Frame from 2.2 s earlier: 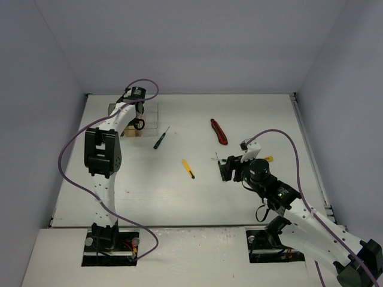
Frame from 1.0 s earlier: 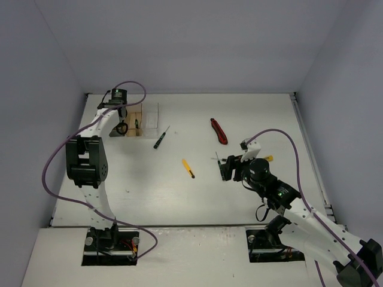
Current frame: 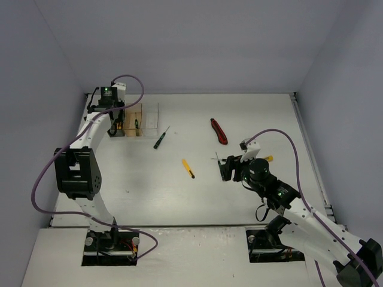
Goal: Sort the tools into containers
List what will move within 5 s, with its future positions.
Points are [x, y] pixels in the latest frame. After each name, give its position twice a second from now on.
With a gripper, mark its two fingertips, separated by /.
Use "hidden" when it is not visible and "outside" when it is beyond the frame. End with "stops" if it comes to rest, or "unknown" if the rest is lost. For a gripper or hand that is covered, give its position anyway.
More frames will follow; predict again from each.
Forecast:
green and black screwdriver: [161, 139] [161, 139] [161, 139] [161, 139] hidden hidden [161, 139] [161, 139] [147, 120] [130, 117] [133, 119]
left gripper: [115, 118]/[120, 118] [114, 120]/[120, 120] [110, 120]/[123, 120] [108, 117]/[123, 117] [156, 148]/[172, 149] [157, 142]/[171, 145] [153, 140]/[165, 143] [159, 142]/[163, 143] [147, 124]/[150, 124] [129, 119]/[133, 119] [124, 118]/[135, 118]

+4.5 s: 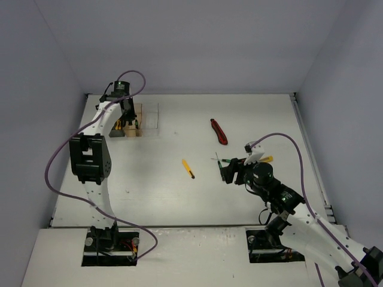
green and black screwdriver: [220, 164] [220, 164] [220, 164] hidden hidden [196, 164] [186, 146] [185, 146] [183, 146] [175, 138] [138, 115]
left gripper: [129, 119]/[133, 119] [124, 118]/[135, 118] [120, 125]/[136, 124] [119, 147]/[135, 146] [125, 157]/[140, 156] [126, 156]/[141, 155] [156, 159]/[166, 154] [175, 151]/[183, 144] [183, 149]/[188, 146] [175, 140]/[179, 139] [137, 115]/[141, 114]
right gripper: [227, 182]/[221, 168] [225, 182]/[221, 170] [222, 180]/[220, 169] [219, 177]/[220, 166] [214, 175]/[217, 171] [199, 174]/[202, 170] [189, 161]/[190, 158] [187, 161]/[189, 157] [186, 161]/[188, 157] [188, 165]/[187, 157] [200, 174]/[193, 162]

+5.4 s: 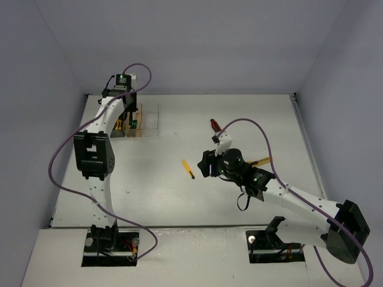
green and black screwdriver: [131, 114] [132, 120] hidden [133, 122] stops
green and black screwdriver: hidden hidden [224, 159] [224, 158] hidden hidden [184, 150] [177, 152] [172, 150] [138, 117] [130, 116]
left gripper: [130, 111]/[134, 111] [129, 115]/[138, 115] [127, 117]/[141, 117] [124, 157]/[139, 156] [126, 165]/[142, 164] [135, 167]/[148, 164] [160, 160]/[169, 156] [174, 154]/[179, 151] [172, 149]/[177, 147] [137, 116]/[142, 115] [129, 113]/[134, 113]
right gripper: [205, 176]/[198, 164] [206, 178]/[200, 166] [217, 165]/[214, 153] [226, 161]/[226, 151] [223, 166]/[226, 163] [207, 176]/[209, 172] [186, 164]/[188, 160] [179, 165]/[180, 161] [183, 175]/[174, 165] [194, 178]/[186, 167] [203, 177]/[197, 166]

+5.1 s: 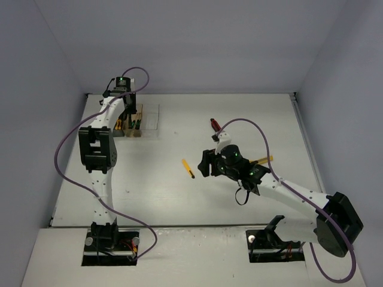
green and black screwdriver: [130, 117] [135, 123] hidden [135, 123] stops
small yellow utility knife: [189, 169] [189, 169] [188, 168] [188, 168] [186, 169] [172, 150] [145, 108] [155, 124] stops
left gripper: [129, 113]/[133, 113] [126, 112]/[141, 112] [165, 136]/[181, 135] [175, 162]/[193, 159] [180, 169]/[192, 167] [170, 149]/[177, 149] [144, 110]/[150, 110] [145, 115]/[157, 117] [135, 120]/[150, 121] [123, 154]/[138, 154] [120, 157]/[136, 157]
right gripper: [205, 176]/[198, 166] [208, 175]/[202, 166] [215, 174]/[210, 164] [221, 179]/[216, 168] [224, 182]/[218, 170] [224, 182]/[218, 170] [224, 181]/[219, 170] [225, 174]/[222, 164] [248, 167]/[240, 158] [265, 167]/[246, 151] [264, 168]/[245, 154]

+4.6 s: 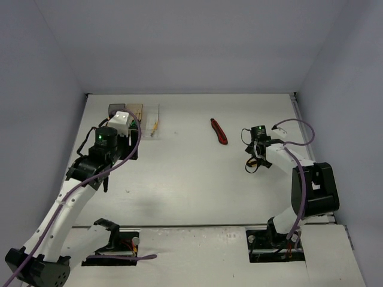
large yellow utility knife: [260, 161] [260, 161] [257, 160] [202, 154] [184, 158] [180, 157] [178, 150] [158, 123] [150, 118] [151, 123] [151, 123]
left gripper: [121, 158]/[136, 158] [120, 157]/[136, 157] [120, 158]/[136, 158] [153, 154]/[164, 151] [174, 155]/[182, 151] [179, 153]/[184, 151] [177, 149]/[182, 147] [156, 121]/[161, 120] [144, 113]/[152, 113] [133, 118]/[147, 118] [108, 157]/[125, 156]
right gripper: [267, 167]/[247, 150] [264, 169]/[245, 154] [259, 164]/[253, 158] [202, 161]/[201, 156] [185, 165]/[183, 161] [182, 166]/[179, 161] [185, 173]/[176, 163] [201, 173]/[193, 161] [213, 170]/[207, 158] [214, 151]/[215, 141] [214, 140]/[225, 134]

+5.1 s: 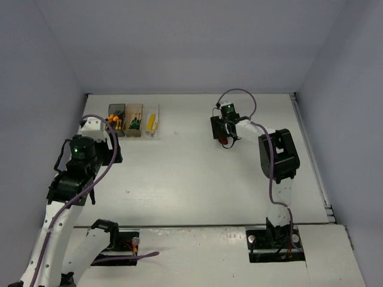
red and black utility knife: [219, 132] [215, 133] [195, 140] [174, 145] [168, 147] [168, 149] [159, 134] [151, 118] [149, 111] [151, 117] [151, 117]
left gripper: [105, 163]/[121, 161] [111, 168]/[127, 167] [119, 165]/[134, 163] [148, 155]/[158, 150] [160, 150]/[166, 145] [164, 147]/[169, 144] [154, 131]/[160, 130] [147, 116]/[153, 115] [144, 109]/[153, 109] [130, 114]/[145, 113] [91, 132]/[112, 130]
right gripper: [214, 138]/[226, 133] [212, 135]/[219, 133] [192, 143]/[198, 140] [173, 150]/[175, 145] [169, 153]/[170, 147] [172, 157]/[168, 149] [181, 158]/[172, 149] [195, 164]/[185, 155] [207, 172]/[199, 163] [214, 169]/[207, 158] [234, 161]/[230, 144]

